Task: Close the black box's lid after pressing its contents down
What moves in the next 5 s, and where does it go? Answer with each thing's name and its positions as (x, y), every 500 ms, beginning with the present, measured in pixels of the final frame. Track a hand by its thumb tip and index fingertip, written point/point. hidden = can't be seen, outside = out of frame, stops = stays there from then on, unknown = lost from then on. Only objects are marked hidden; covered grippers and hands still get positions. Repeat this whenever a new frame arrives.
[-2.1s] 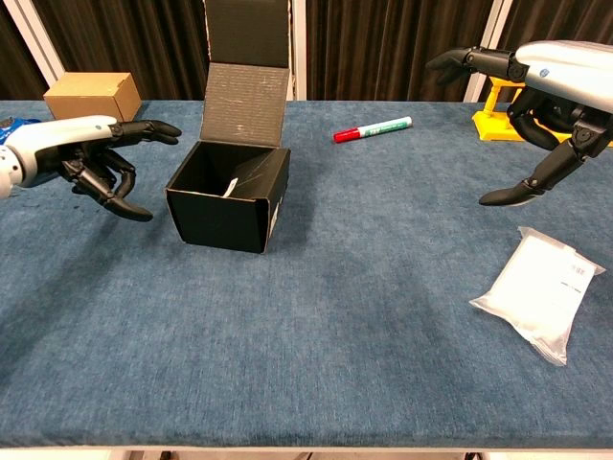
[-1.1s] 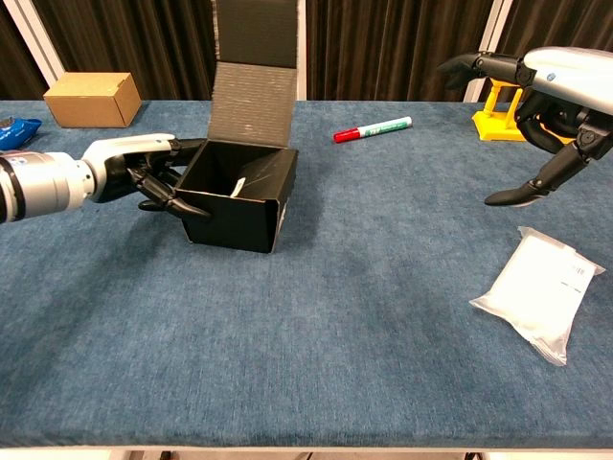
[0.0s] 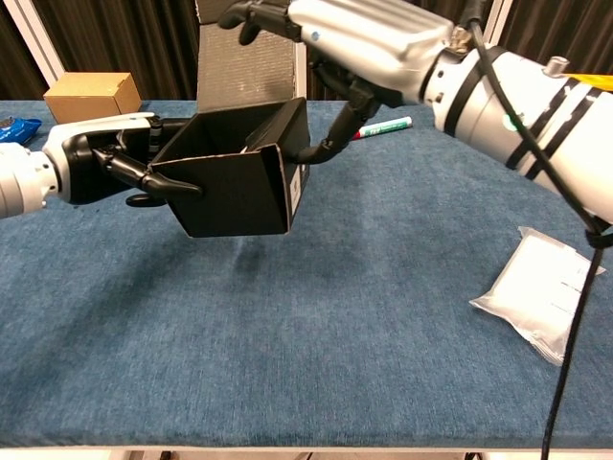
black cardboard box with hinged lid: (239, 134) (238, 144) (243, 158) (248, 166) (248, 168) stops
left robot hand: (201, 192)/(210, 126) (198, 206)/(210, 135) (202, 229)/(216, 152) (208, 246)/(220, 167) (210, 251)/(221, 172) (210, 253)/(221, 172) (211, 254)/(221, 174) (210, 256)/(221, 175) stops
right robot hand: (297, 158)/(219, 23) (281, 174)/(252, 103) (281, 201)/(280, 168) (285, 227)/(278, 199) (284, 236)/(275, 210) (281, 236)/(271, 211) (282, 232)/(272, 207) (283, 234)/(265, 211) (284, 239)/(262, 220) (283, 241)/(260, 228) (274, 239)/(256, 230)

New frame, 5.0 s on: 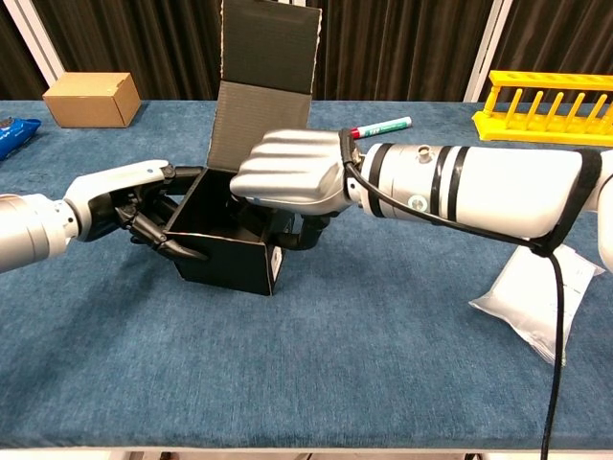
black cardboard box with hinged lid: (245, 171) (248, 170) (250, 169) (250, 169) (252, 167) (245, 162) (238, 161) (240, 161) (237, 157) (234, 182) (230, 204)
left robot hand: (206, 258)/(217, 173) (207, 256)/(219, 173) (207, 253)/(220, 171) (207, 252)/(219, 170) (207, 250)/(219, 169) (201, 249)/(207, 163) (194, 252)/(198, 160) (200, 246)/(204, 159) (208, 240)/(209, 161) (206, 239)/(205, 161) (182, 242)/(189, 153)
right robot hand: (274, 239)/(256, 230) (282, 241)/(262, 232) (294, 246)/(266, 229) (300, 257)/(268, 230) (302, 253)/(271, 228) (329, 243)/(256, 186) (374, 195)/(303, 104) (393, 141)/(351, 94) (346, 127)/(302, 100) (315, 143)/(274, 97) (312, 163)/(267, 91)

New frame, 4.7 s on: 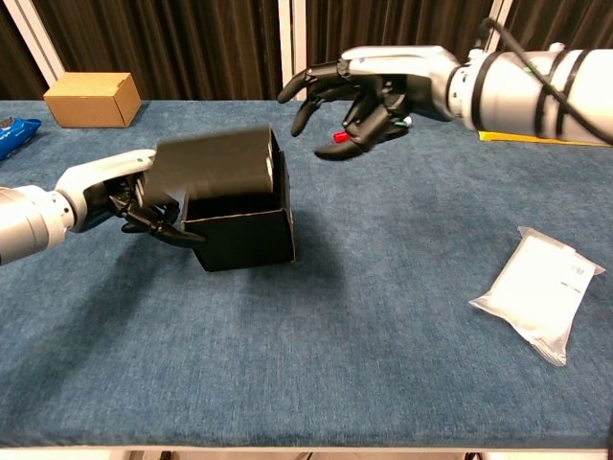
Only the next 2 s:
black cardboard box with hinged lid: (233, 200) (229, 206) (224, 210) (224, 219) (221, 223)
left robot hand: (204, 240)/(202, 159) (167, 243)/(180, 149) (79, 247)/(97, 136) (22, 257)/(39, 136) (18, 266)/(39, 144)
right robot hand: (316, 152)/(280, 100) (309, 169)/(258, 86) (285, 194)/(230, 101) (269, 223)/(217, 135) (252, 235)/(206, 148)

